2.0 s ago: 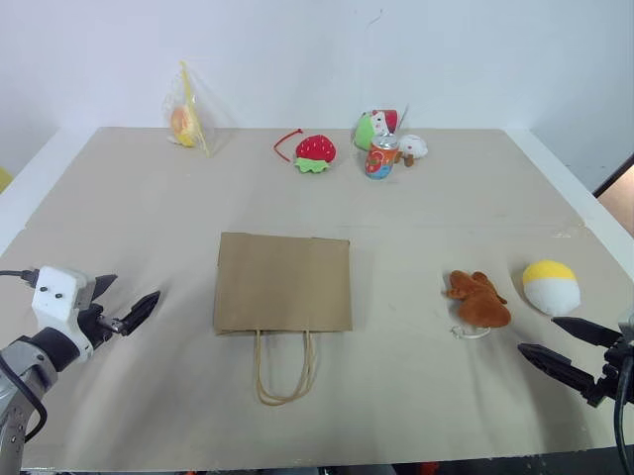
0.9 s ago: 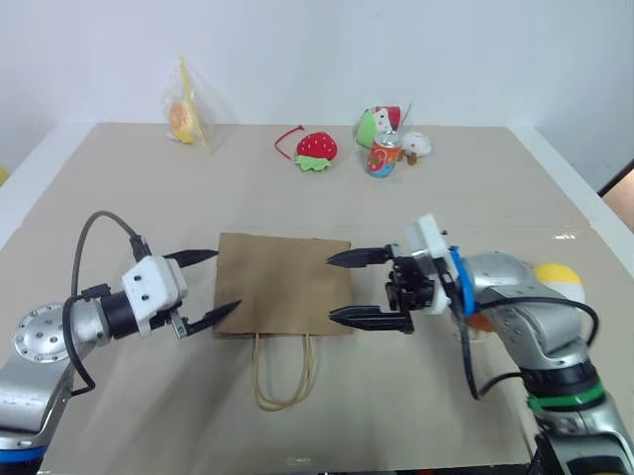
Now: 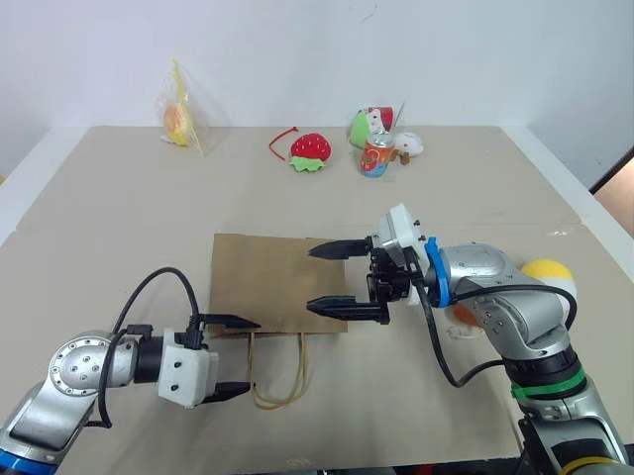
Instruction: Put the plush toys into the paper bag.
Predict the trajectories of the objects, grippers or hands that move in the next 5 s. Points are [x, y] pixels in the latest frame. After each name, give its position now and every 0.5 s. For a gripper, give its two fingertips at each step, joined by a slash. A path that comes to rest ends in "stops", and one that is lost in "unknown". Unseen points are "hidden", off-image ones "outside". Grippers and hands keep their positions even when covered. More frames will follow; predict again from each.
brown paper bag: [281, 285] [278, 284] [278, 282] [279, 261] [278, 251] [279, 246] [281, 241] [282, 248] [285, 256] [288, 253] [290, 249]
left gripper: [262, 326]/[256, 385] [280, 349]/[276, 381] [290, 350]/[290, 354] [288, 269]/[289, 273] [302, 224]/[302, 228] [309, 203]/[309, 207] [312, 186]/[313, 190] [298, 156]/[300, 159] [299, 141]/[301, 145] [320, 138]/[323, 142] [332, 142]/[335, 146]
right gripper: [307, 253]/[305, 306] [311, 255]/[308, 307] [318, 259]/[317, 312] [340, 274]/[345, 331] [305, 280]/[306, 334] [282, 269]/[280, 296] [266, 251]/[265, 259] [270, 268]/[269, 273] [282, 282]/[281, 287] [287, 280]/[286, 285] [288, 278]/[287, 283]

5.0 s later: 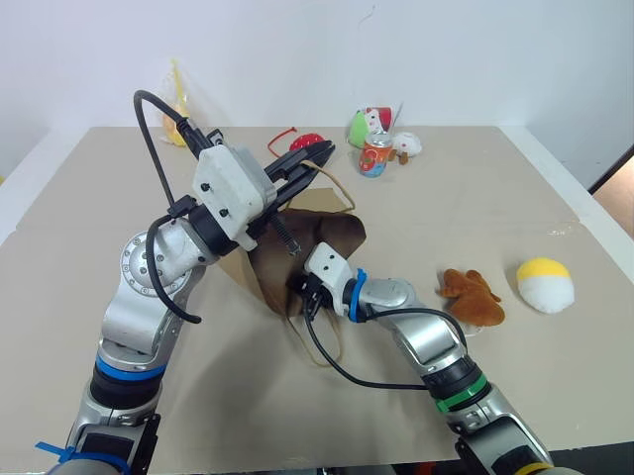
brown paper bag: [290, 249] [288, 254] [287, 254] [284, 254] [279, 248] [281, 248] [280, 245] [278, 240] stops
brown plush toy: [474, 299] [474, 299] [474, 299] [474, 299] [474, 299] [472, 300] [422, 294] [349, 282] [299, 249] [272, 246] [278, 246]
left gripper: [332, 142]/[335, 146] [327, 158]/[330, 161] [324, 161]/[327, 165] [315, 171]/[318, 175] [313, 182]/[315, 186] [316, 186]/[318, 190] [315, 184]/[317, 188] [313, 179]/[315, 183] [316, 177]/[318, 181] [311, 172]/[314, 176] [314, 167]/[316, 171]
right gripper: [288, 278]/[287, 283] [288, 285]/[287, 289] [288, 285]/[287, 290] [307, 278]/[303, 287] [401, 236]/[379, 269] [471, 279]/[448, 303] [433, 285]/[423, 298] [357, 274]/[355, 285] [302, 243]/[300, 252] [270, 233]/[268, 242] [290, 208]/[282, 251]

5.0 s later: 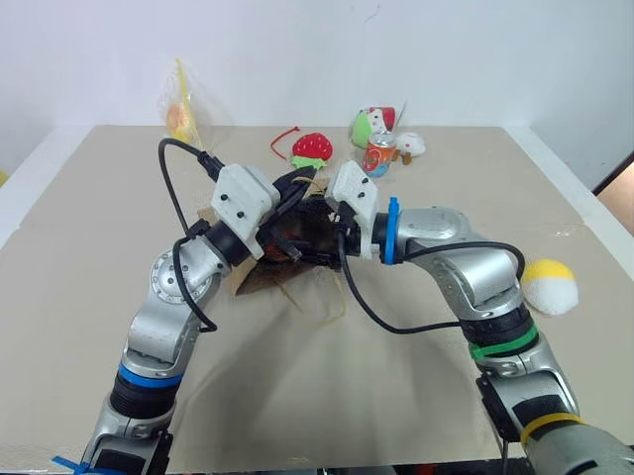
yellow and white plush toy: [548, 286] [548, 286] [548, 286] [543, 287] [377, 250] [300, 237] [292, 217] [293, 224] [315, 237] stops
left gripper: [314, 167]/[316, 171] [313, 169]/[315, 173] [318, 173]/[320, 177] [320, 173]/[322, 177] [310, 161]/[312, 165] [300, 151]/[303, 155] [304, 153]/[307, 157] stops
right gripper: [290, 208]/[282, 251] [473, 188]/[440, 216] [561, 270]/[531, 280] [538, 283]/[530, 287] [371, 251]/[366, 258] [294, 238]/[289, 245] [283, 218]/[278, 226] [292, 196]/[276, 242] [311, 199]/[295, 244] [346, 263]/[348, 319] [328, 299]/[338, 353]

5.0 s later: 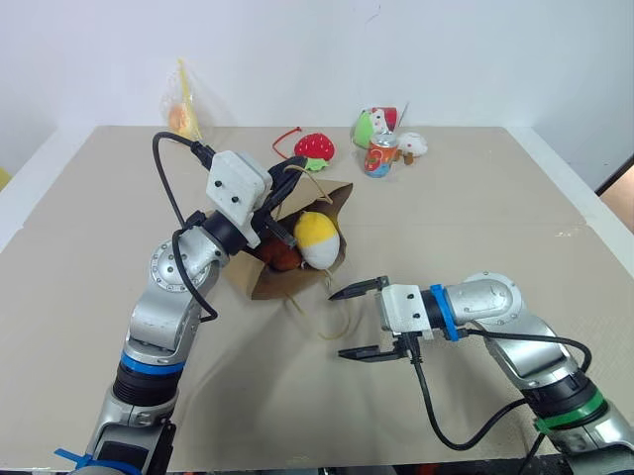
brown paper bag: [284, 239] [290, 236] [298, 233] [305, 229] [298, 245] stops
brown plush toy: [281, 252] hidden hidden hidden hidden [315, 252] [315, 252] hidden hidden hidden hidden
yellow and white plush toy: [317, 239] [318, 229] [320, 215] [321, 202] [311, 231] [312, 235] [312, 235] [312, 235] [312, 235] hidden hidden
left gripper: [305, 157]/[308, 161] [304, 144]/[307, 148] [303, 128]/[306, 132] [302, 113]/[305, 117] [297, 142]/[300, 145] [285, 151]/[308, 172] [260, 140]/[294, 179] [233, 176]/[268, 219] [208, 208]/[244, 251] [223, 218]/[257, 262] [227, 210]/[263, 242]
right gripper: [328, 299]/[338, 353] [338, 269]/[344, 308] [354, 230]/[356, 252] [369, 191]/[369, 197] [332, 216]/[330, 222] [339, 158]/[331, 229] [378, 104]/[366, 171] [315, 197]/[308, 231] [262, 266]/[261, 272] [251, 253]/[250, 259] [252, 252]/[251, 258]

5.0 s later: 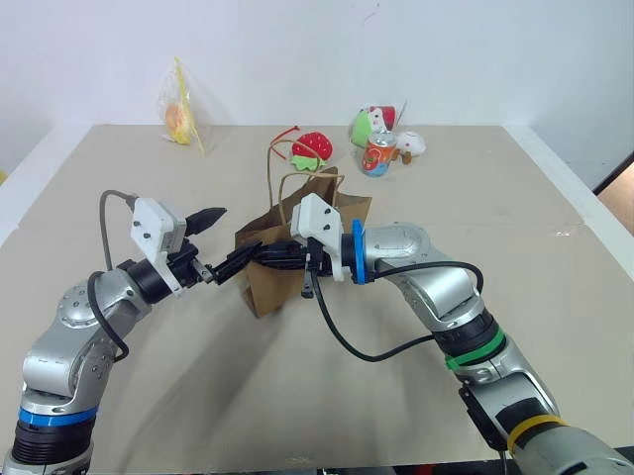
brown paper bag: [298, 244] [298, 243] [301, 240] [299, 245] [298, 246] [296, 248] [302, 262] [312, 271] [320, 273] [289, 276] [278, 275]
yellow and white plush toy: hidden hidden hidden [310, 232] [308, 233] [306, 235] [313, 246] [319, 255] [319, 260] [296, 257] [288, 257]
left gripper: [227, 210]/[263, 242] [238, 222]/[258, 237] [255, 234]/[258, 237] [259, 235]/[261, 239] [259, 238]/[261, 243] [261, 238]/[263, 243] [279, 261]/[280, 266] [305, 262]/[306, 267] [320, 262]/[321, 267] [275, 270]/[276, 275] [240, 266]/[242, 271]
right gripper: [252, 252]/[251, 258] [256, 252]/[255, 257] [267, 258]/[266, 265] [379, 184]/[371, 228] [384, 188]/[377, 236] [381, 191]/[375, 241] [392, 175]/[387, 227] [405, 170]/[398, 221] [423, 179]/[420, 227] [413, 177]/[411, 227] [373, 181]/[373, 231]

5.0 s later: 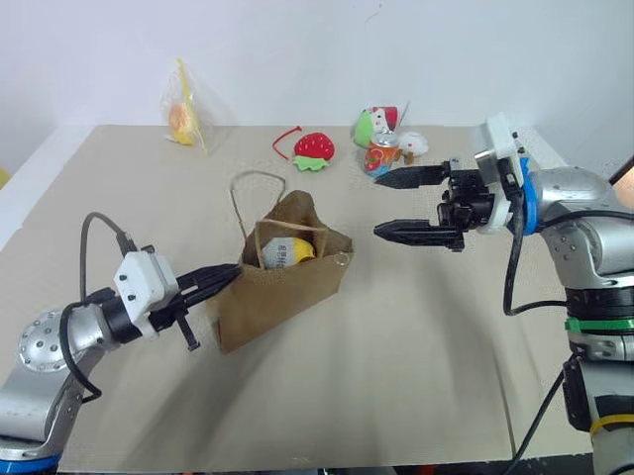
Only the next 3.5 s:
brown paper bag: [278, 275] [275, 277] [274, 277] [273, 280] [285, 283] [306, 307] [309, 324] [312, 326]
yellow and white plush toy: [288, 257] [287, 260] [285, 260] [283, 260] [299, 261] [323, 284] [327, 302] [330, 306]
left gripper: [240, 266]/[242, 271] [216, 248]/[232, 277] [218, 222]/[237, 253] [224, 233]/[244, 264] [217, 233]/[241, 286] [223, 225]/[246, 282] [233, 227]/[254, 283] [234, 233]/[254, 289]
right gripper: [373, 181]/[373, 231] [359, 219]/[365, 266] [319, 229]/[318, 278] [316, 251]/[315, 256] [334, 254]/[334, 260] [358, 282]/[356, 293] [372, 262]/[369, 290] [394, 213]/[392, 259]

